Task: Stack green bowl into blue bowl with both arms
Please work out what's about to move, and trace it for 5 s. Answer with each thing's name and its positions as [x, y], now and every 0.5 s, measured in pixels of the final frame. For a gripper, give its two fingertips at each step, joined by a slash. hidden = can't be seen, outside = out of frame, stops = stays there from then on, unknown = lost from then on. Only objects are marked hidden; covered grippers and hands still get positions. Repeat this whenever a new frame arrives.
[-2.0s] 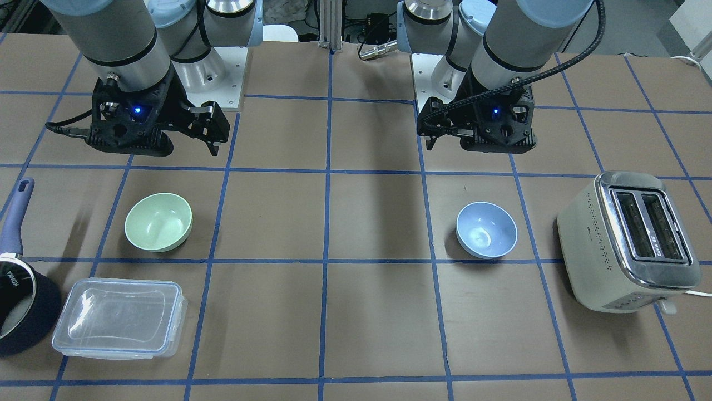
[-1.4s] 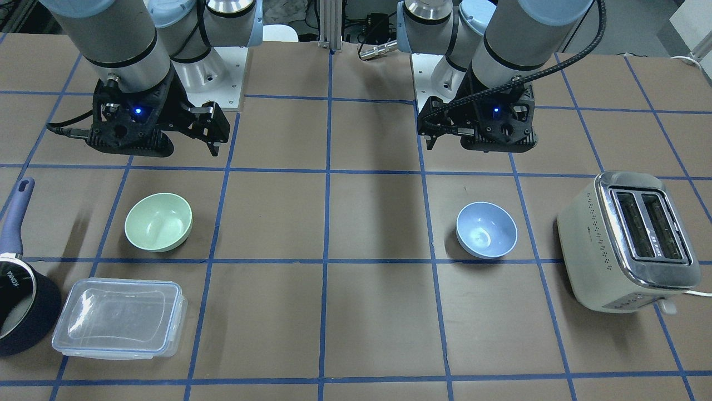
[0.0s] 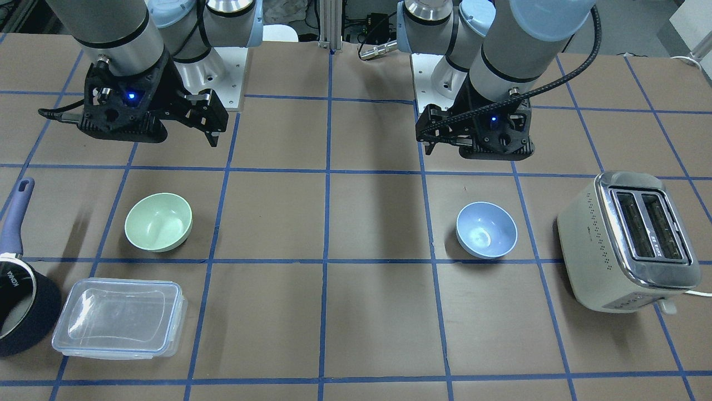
blue bowl: [486, 231] [486, 231] [486, 231] [486, 231] [486, 231] [486, 231] [486, 231] [484, 232] [471, 235] [417, 237] [362, 239]
robot's left gripper: [480, 154]/[430, 152] [482, 159]/[432, 157] [511, 181]/[463, 182] [525, 213]/[484, 218] [528, 226]/[492, 233] [522, 229]/[487, 236] [520, 223]/[487, 229] [509, 228]/[501, 229] [499, 236]/[497, 236] [435, 242]/[433, 243] [374, 239]/[372, 239]

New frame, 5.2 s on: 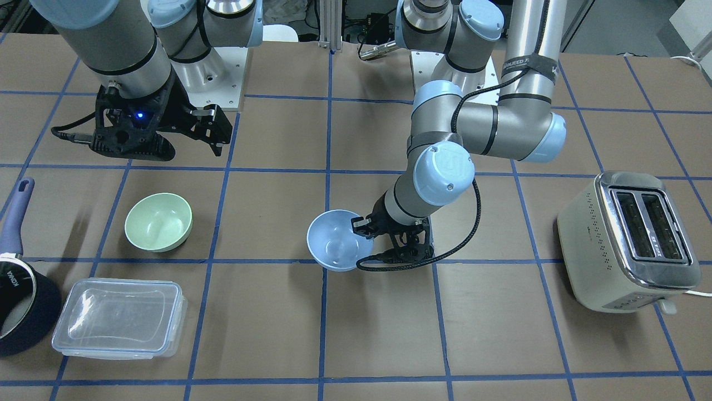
blue bowl: [339, 239] [331, 240] [325, 241] stops
green bowl: [158, 222] [158, 222] [158, 222] [158, 222] [158, 222] [158, 222] [158, 222] [158, 223] [157, 224] [157, 226] [204, 227]
robot's left gripper: [363, 239]/[361, 239] [353, 239]/[352, 239] [357, 239]/[349, 240] [417, 238]/[374, 239] [483, 226]/[435, 226] [497, 214]/[449, 214] [496, 214]/[448, 214] [494, 214]/[446, 214] [492, 212]/[444, 211] [502, 211]/[454, 211] [519, 208]/[470, 209]
robot's right gripper: [218, 151]/[163, 146] [218, 150]/[163, 146] [218, 152]/[163, 148] [217, 168]/[164, 164] [212, 200]/[163, 194] [203, 218]/[159, 211] [203, 230]/[162, 220] [191, 233]/[174, 228] [180, 231]/[179, 230] [185, 234]/[183, 233] [248, 233]/[246, 232]

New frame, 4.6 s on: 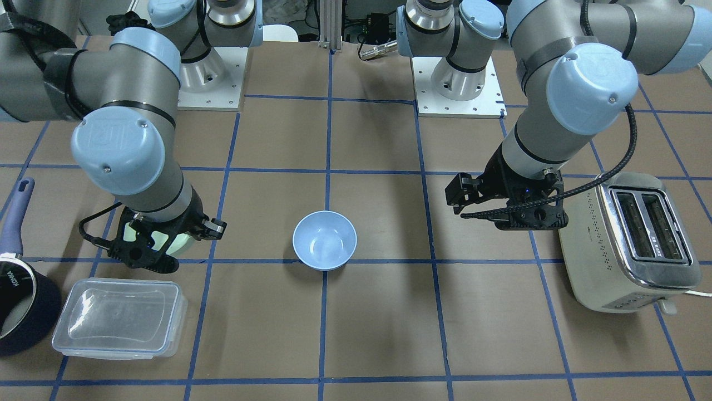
green bowl: [157, 226] [223, 227] [276, 227] [299, 224] [317, 226] [323, 234] stops
robot's left gripper: [507, 210]/[458, 211] [521, 208]/[471, 208] [513, 206]/[464, 207] [506, 205]/[457, 205] [506, 204]/[457, 204] [505, 204]/[457, 204] [505, 205]/[457, 204] [504, 202]/[456, 204] [470, 178]/[420, 182] [473, 146]/[423, 141] [475, 141]/[425, 135]
robot's right gripper: [201, 233]/[199, 233] [265, 235]/[263, 234] [316, 235]/[314, 234] [338, 233]/[337, 233] [348, 231]/[346, 231] [353, 237]/[348, 235] [367, 232]/[334, 224] [326, 211]/[278, 207] [244, 186]/[188, 186] [215, 163]/[158, 164] [216, 146]/[161, 144]

